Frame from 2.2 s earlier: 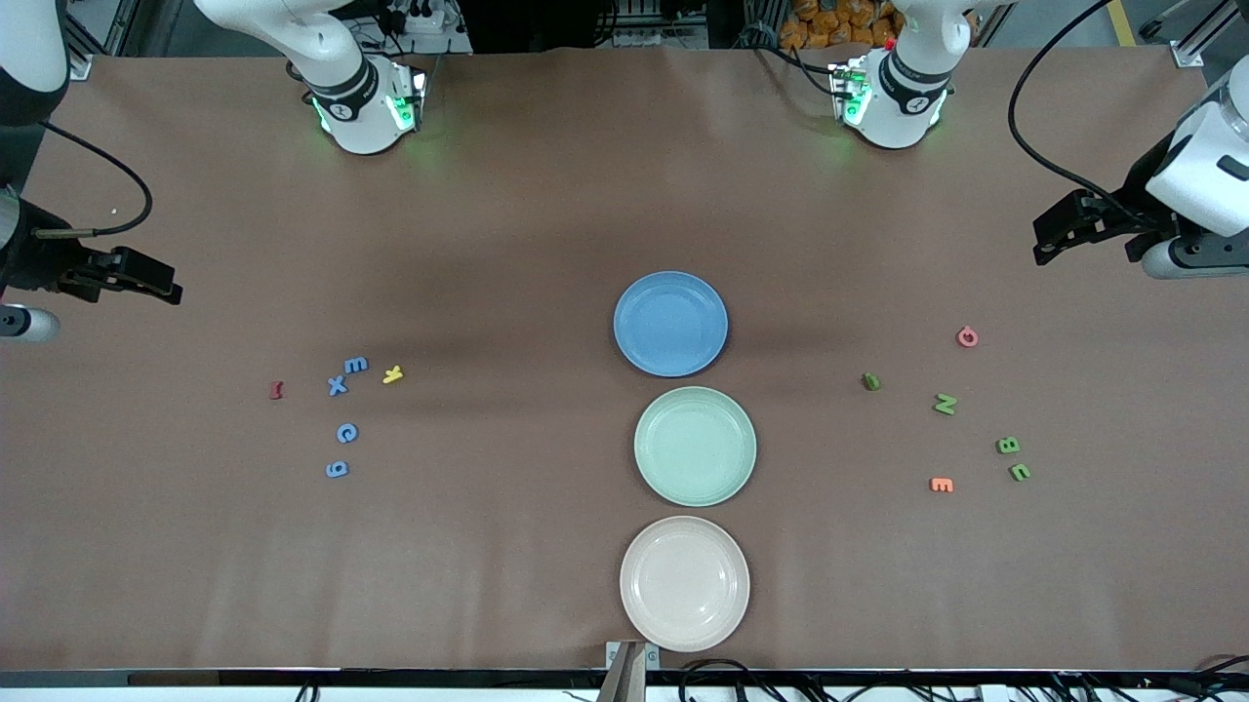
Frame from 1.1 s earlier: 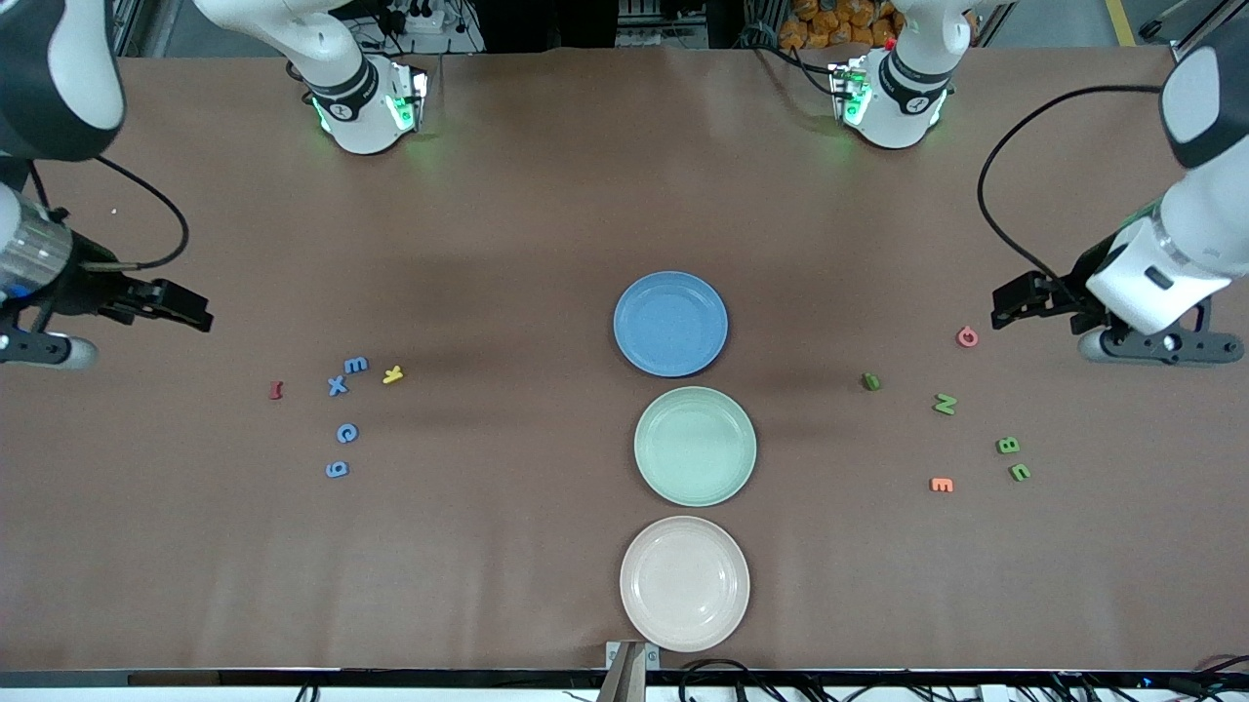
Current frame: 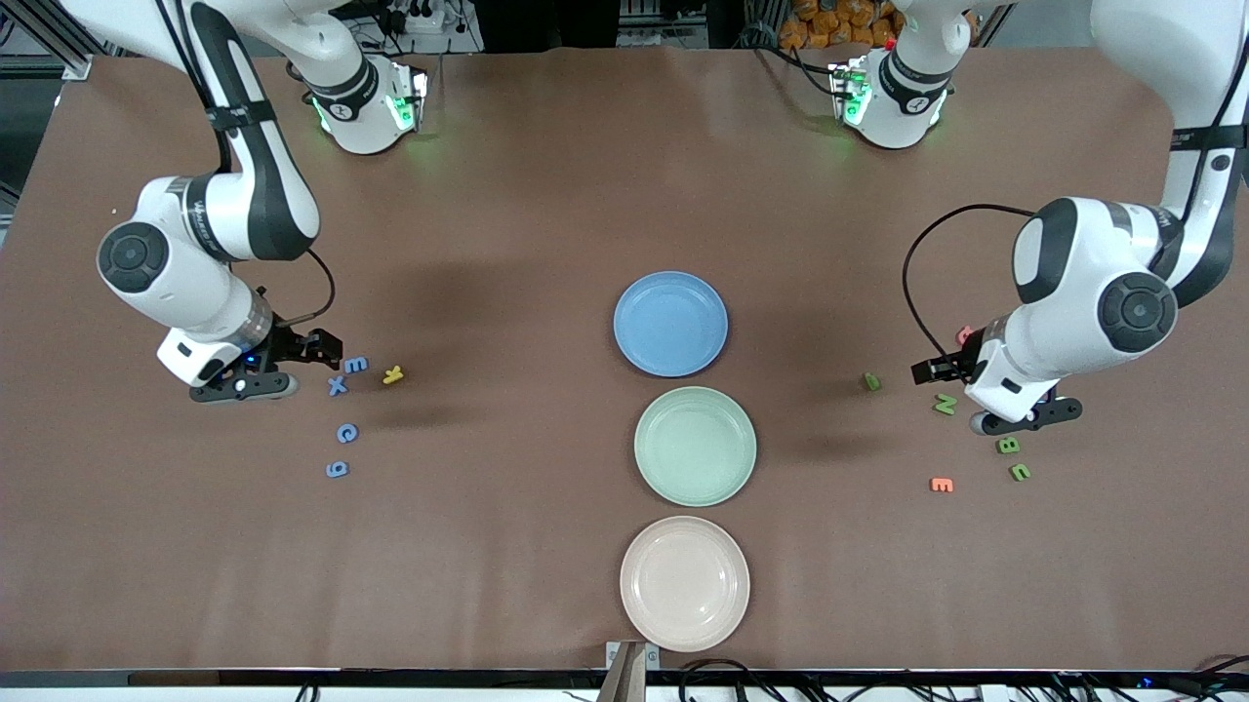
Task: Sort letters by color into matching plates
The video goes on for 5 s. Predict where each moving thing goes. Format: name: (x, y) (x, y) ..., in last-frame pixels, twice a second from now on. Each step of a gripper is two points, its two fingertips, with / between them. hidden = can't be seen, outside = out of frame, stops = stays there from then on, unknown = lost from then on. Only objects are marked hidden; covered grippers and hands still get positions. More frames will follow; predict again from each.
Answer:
small green letter p: (870, 380) (870, 380) hidden hidden hidden hidden (870, 380) (866, 385) (829, 402) (751, 410) (705, 417)
robot's left gripper: (918, 378)/(964, 368) (894, 390)/(932, 379) (870, 396)/(906, 385) (852, 382)/(886, 372) (853, 380)/(883, 371) (857, 382)/(884, 373) (862, 380)/(875, 375) (866, 383)/(870, 382) (825, 403)/(831, 401) (746, 409)/(751, 409) (696, 417)/(701, 417)
robot's right gripper: (279, 373)/(335, 365) (285, 393)/(339, 375) (295, 394)/(346, 377) (301, 387)/(351, 371) (313, 389)/(362, 373) (310, 388)/(358, 374) (312, 390)/(359, 375) (318, 390)/(355, 378) stops

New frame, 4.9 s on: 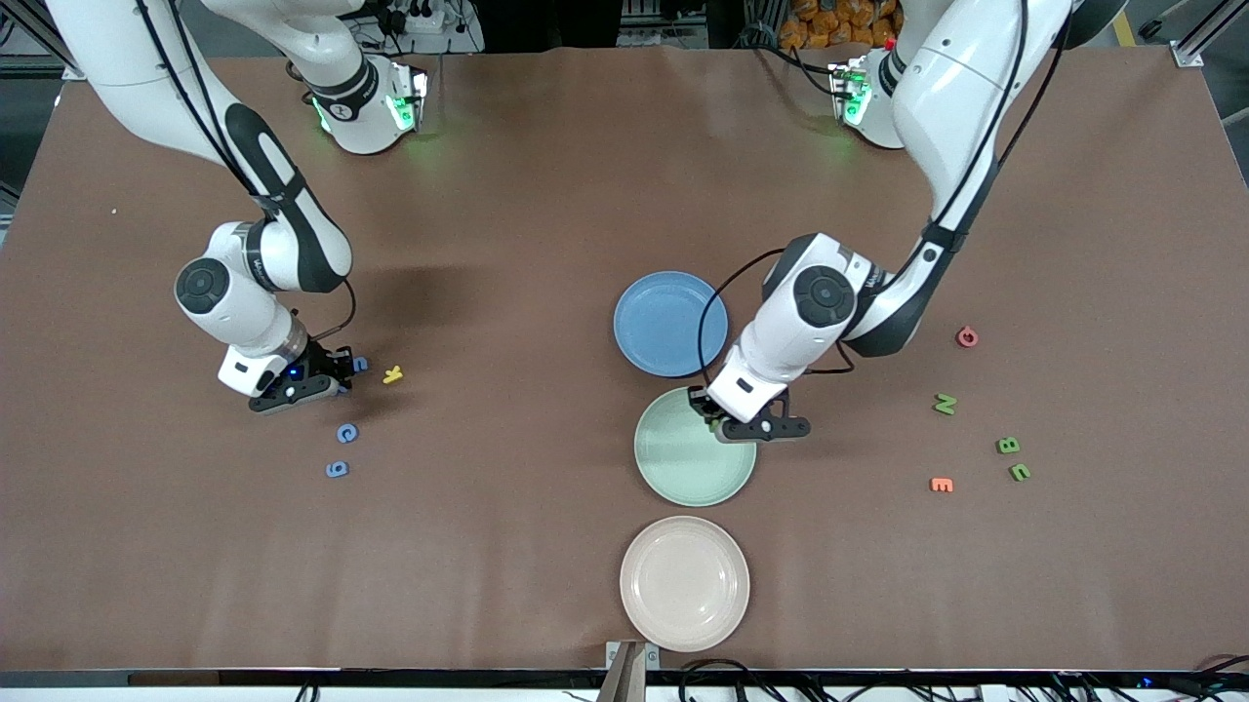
small green letter p: (708, 413) (695, 426) (681, 439) stops
blue letter X: (336, 384) (336, 384) (336, 384) (336, 385) (341, 388) (392, 384) hidden hidden hidden hidden hidden
robot's left gripper: (707, 417)/(713, 417) (683, 424)/(713, 422) (770, 443)/(826, 446) (862, 418)/(918, 428) (892, 385)/(945, 401) (925, 382)/(976, 397) (918, 387)/(968, 403) (924, 399)/(974, 413) (921, 399)/(968, 412) stops
robot's right gripper: (326, 391)/(347, 384) (329, 390)/(345, 385) (329, 391)/(344, 386) (326, 396)/(341, 391) (333, 395)/(349, 391) (393, 389)/(410, 386) (480, 368)/(497, 366) (569, 348)/(586, 346) (633, 333)/(650, 331) (656, 306)/(682, 300) (639, 322)/(688, 311)

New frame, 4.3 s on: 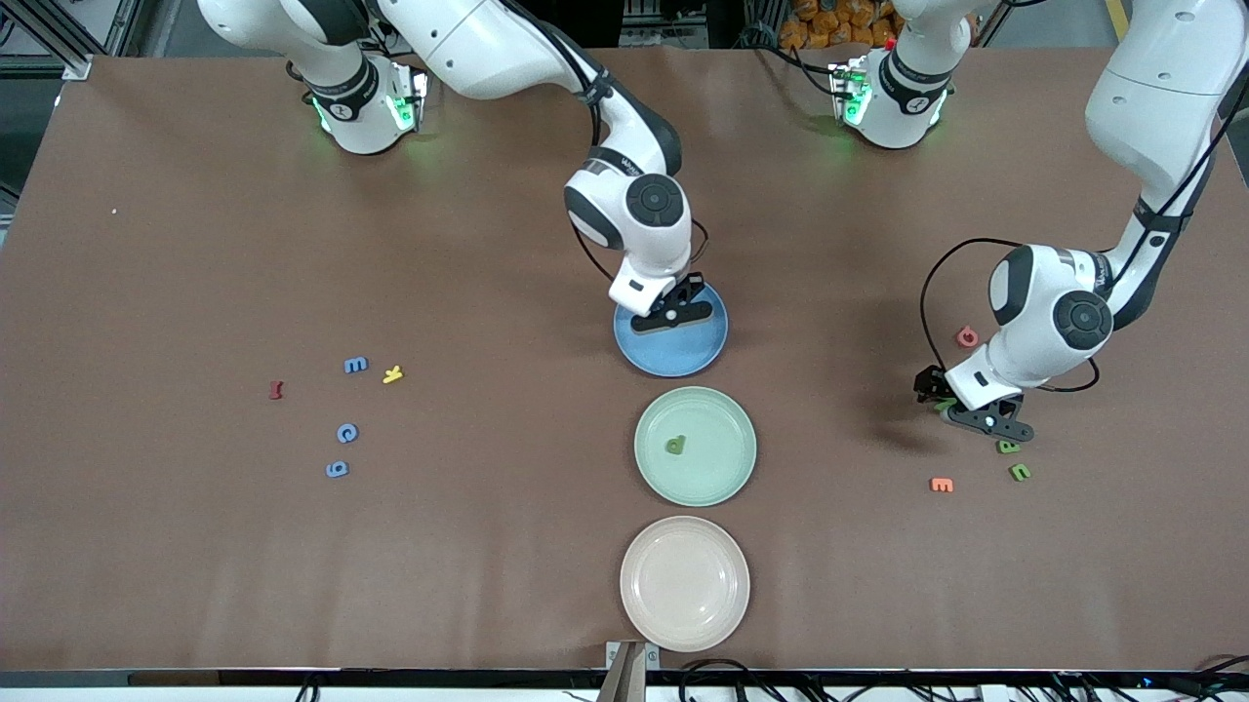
green letter N: (944, 404) (944, 404) (944, 404) (933, 409) (904, 422) (874, 435) hidden hidden hidden (697, 456) (697, 456)
robot's left gripper: (921, 399)/(966, 412) (921, 399)/(963, 412) (924, 400)/(959, 411) (933, 404)/(951, 409) (920, 407)/(938, 414) (871, 434)/(890, 442) (797, 432)/(816, 439) (739, 426)/(758, 431) (706, 431)/(725, 435) (708, 437)/(754, 448) (810, 441)/(863, 454)
robot's right gripper: (656, 310)/(673, 307) (644, 312)/(691, 302) (598, 356)/(650, 347) (484, 406)/(540, 408) (402, 413)/(447, 445) (366, 400)/(383, 452) (343, 379)/(351, 429) (350, 358)/(360, 405) (348, 350)/(359, 395) (347, 346)/(359, 390) (349, 348)/(361, 384)

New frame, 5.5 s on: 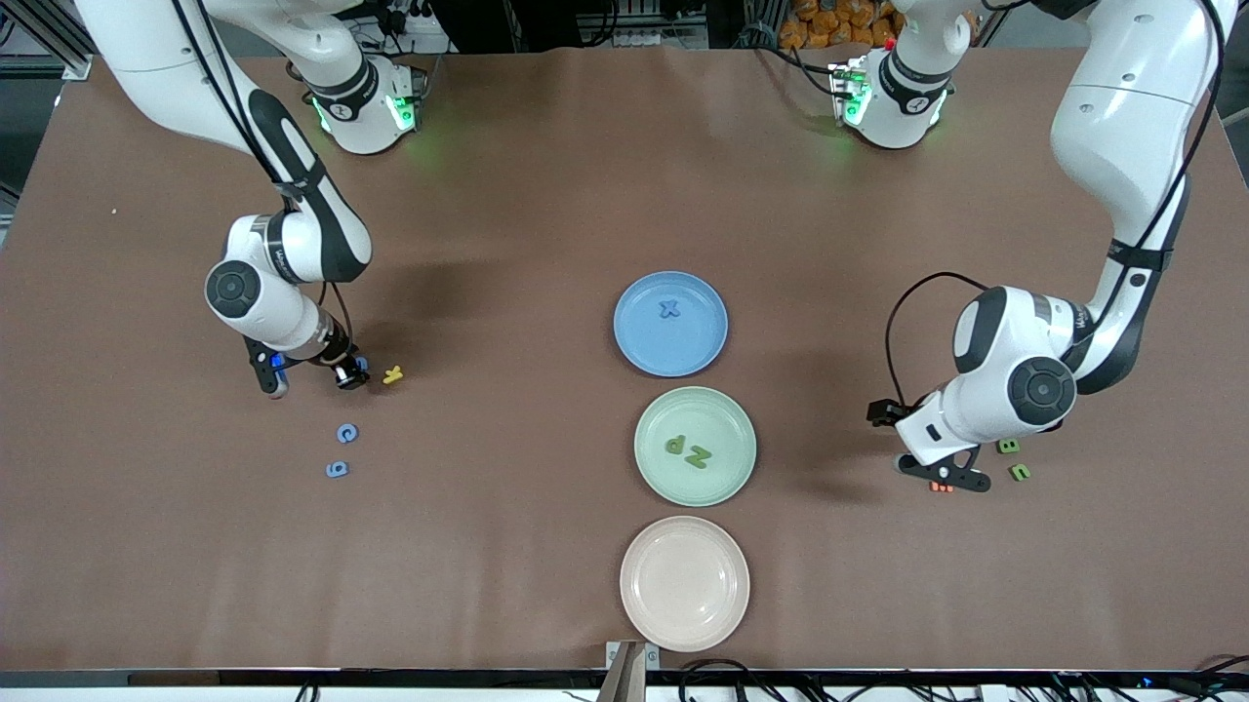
blue letter E: (355, 365) (355, 365) (355, 365) (354, 372) (351, 384) (392, 381) hidden hidden hidden hidden hidden
robot's left gripper: (877, 422)/(930, 435) (938, 425)/(992, 427) (950, 432)/(1000, 424) (965, 429)/(1016, 422) (978, 429)/(1029, 422) (991, 432)/(1042, 425) (990, 432)/(1036, 426) (995, 435)/(1037, 430) (998, 438)/(1039, 433) stops
robot's right gripper: (353, 352)/(363, 377) (355, 362)/(361, 373) (353, 362)/(361, 373) (349, 371)/(360, 379) (336, 380)/(351, 382) (376, 382)/(392, 380) (457, 368)/(472, 362) (561, 343)/(574, 335) (620, 315)/(631, 306) (648, 306)/(661, 293) (631, 329)/(669, 296)

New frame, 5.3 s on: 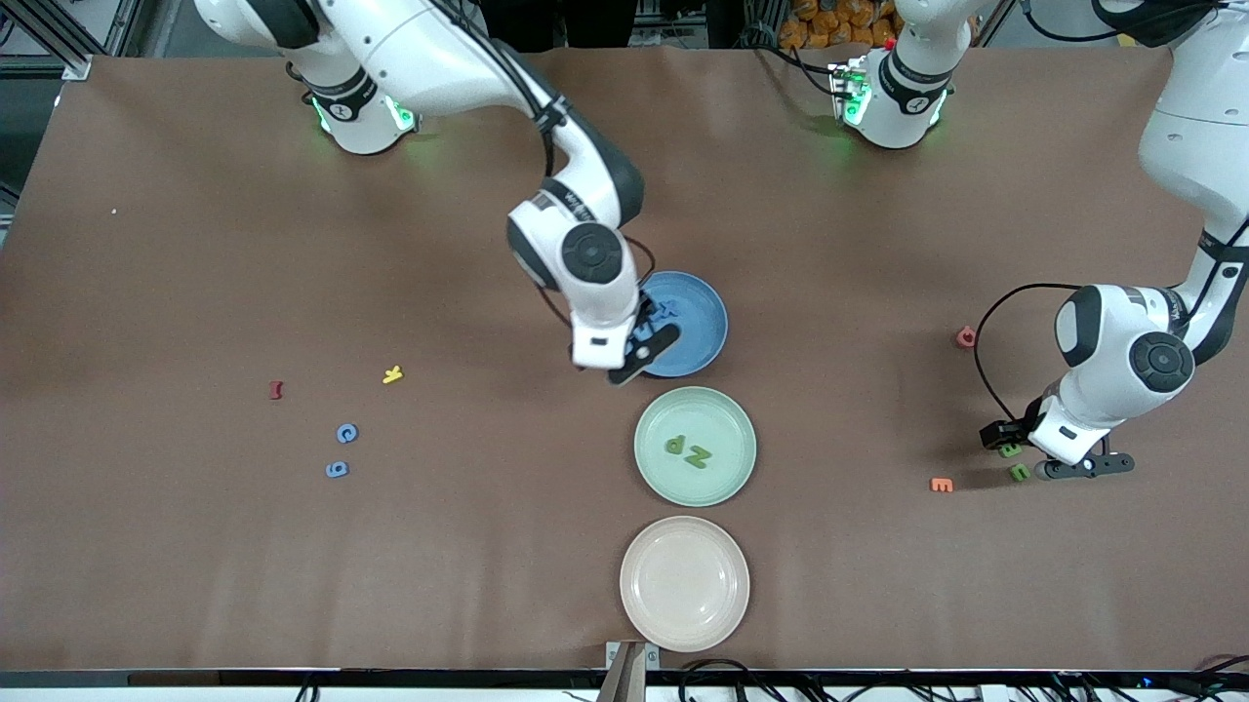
green letter B: (1009, 449) (1010, 449) (1012, 450) (1014, 450) hidden hidden hidden hidden hidden (701, 441) (701, 441)
robot's left gripper: (991, 446)/(1030, 442) (992, 450)/(1029, 445) (996, 452)/(1027, 448) (1002, 454)/(1024, 452) (1005, 456)/(1025, 454) (950, 455)/(970, 454) (816, 426)/(838, 426) (722, 410)/(743, 411) (694, 421)/(732, 423) (775, 459)/(834, 466) (908, 444)/(968, 452)
robot's right gripper: (593, 361)/(635, 329) (482, 426)/(534, 400) (355, 464)/(411, 441) (303, 461)/(360, 440) (294, 446)/(346, 434) (297, 435)/(347, 424) (313, 437)/(362, 426) (327, 439)/(370, 429) (330, 440)/(364, 432) stops

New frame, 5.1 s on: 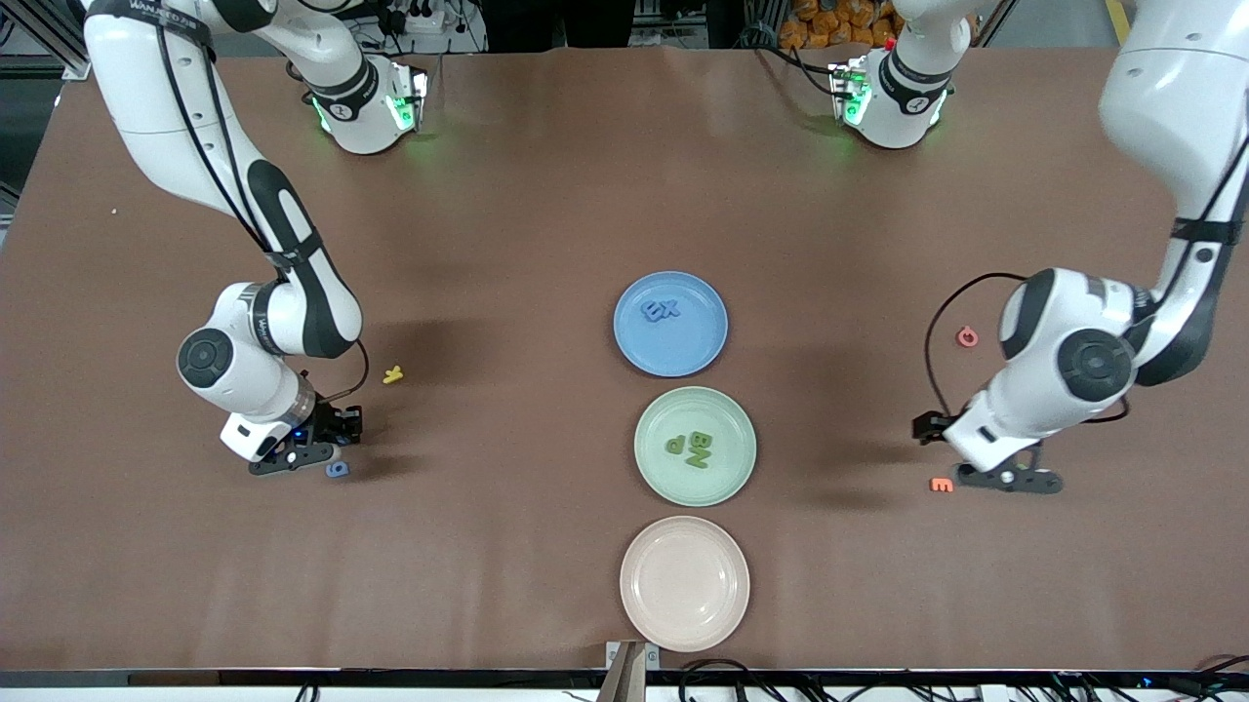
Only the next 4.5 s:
robot's left gripper: (923, 441)/(983, 446) (982, 425)/(1036, 421) (1002, 430)/(1052, 421) (997, 445)/(1043, 440) (998, 456)/(1044, 451) (1000, 467)/(1044, 462) (1008, 478)/(1049, 473) stops
robot's right gripper: (336, 442)/(356, 437) (337, 441)/(355, 437) (337, 441)/(355, 437) (339, 439)/(358, 435) (345, 438)/(363, 435) (393, 432)/(412, 433) (455, 418)/(473, 421) (536, 376)/(555, 380) (600, 342)/(618, 346) (648, 315)/(667, 319)

